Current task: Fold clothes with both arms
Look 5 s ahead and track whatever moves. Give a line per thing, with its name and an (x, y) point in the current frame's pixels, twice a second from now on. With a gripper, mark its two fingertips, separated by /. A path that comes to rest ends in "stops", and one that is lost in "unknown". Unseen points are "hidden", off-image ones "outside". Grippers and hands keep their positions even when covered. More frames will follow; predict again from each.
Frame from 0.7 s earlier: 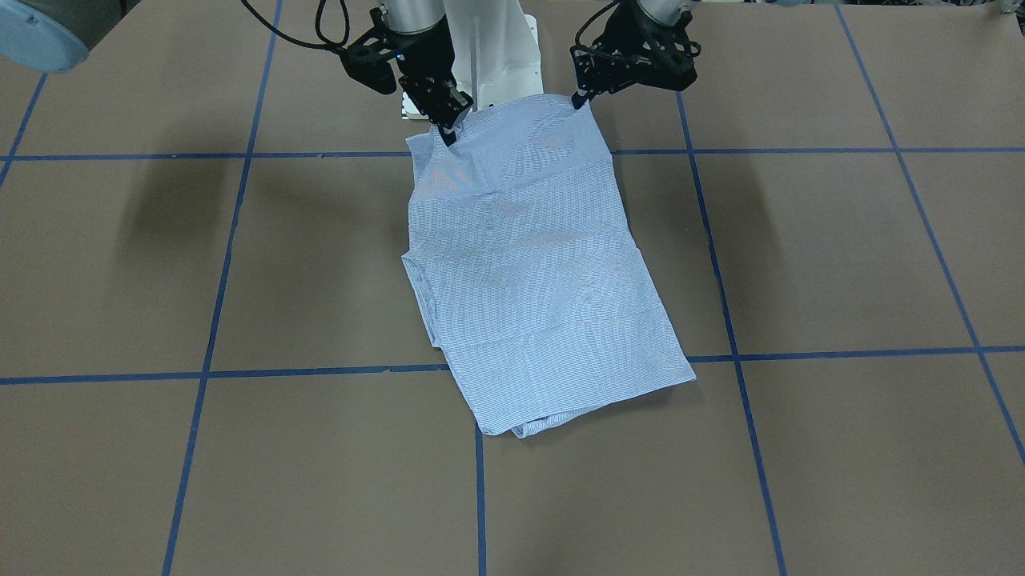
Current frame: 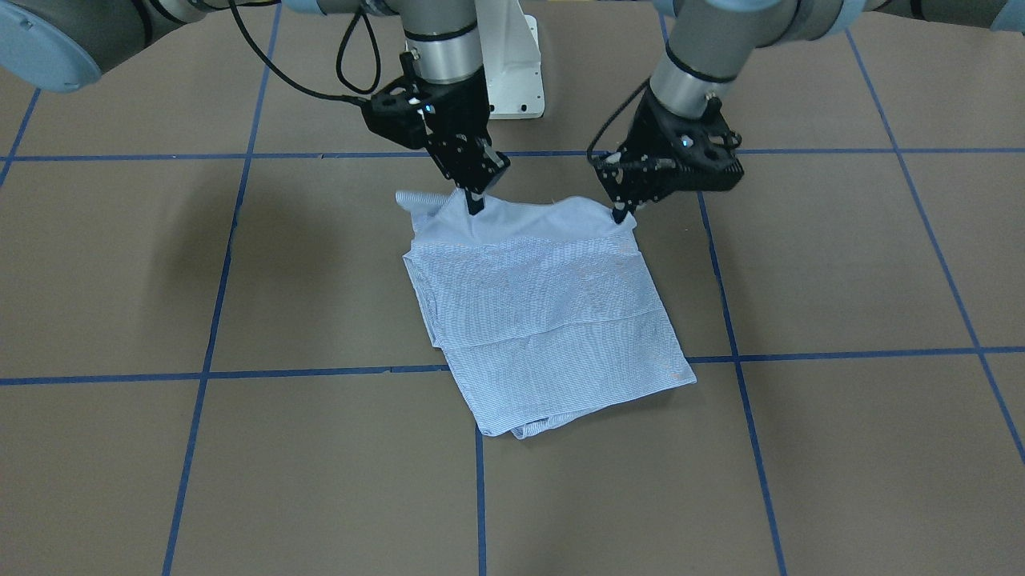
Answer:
light blue striped garment: (543, 312) (571, 343) (586, 360) (593, 367) (599, 373) stops
robot's left gripper: (621, 225)/(621, 225) (662, 349)/(661, 349) (681, 386)/(680, 386) (702, 401)/(698, 401) (772, 383)/(714, 371) (836, 313)/(768, 291) (983, 264)/(909, 239) outside/(996, 201) outside outside outside
robot's right gripper: (477, 218)/(477, 217) (517, 340)/(517, 340) (533, 384)/(532, 383) (564, 406)/(532, 394) (548, 399)/(481, 379) (398, 344)/(323, 332) (115, 281)/(27, 288) outside outside outside outside

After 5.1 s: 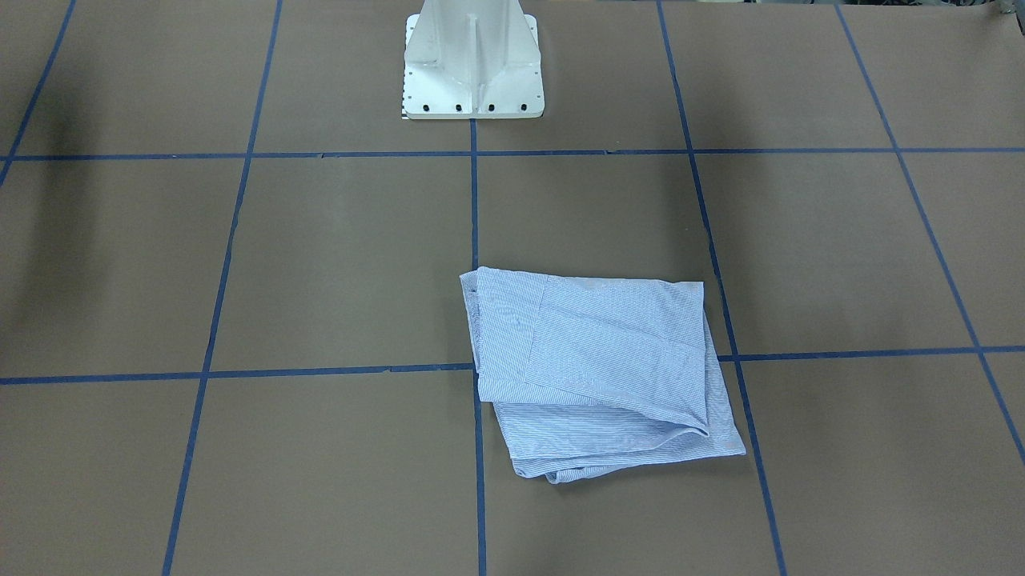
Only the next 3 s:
robot's left gripper: outside outside outside/(1017, 150) stops

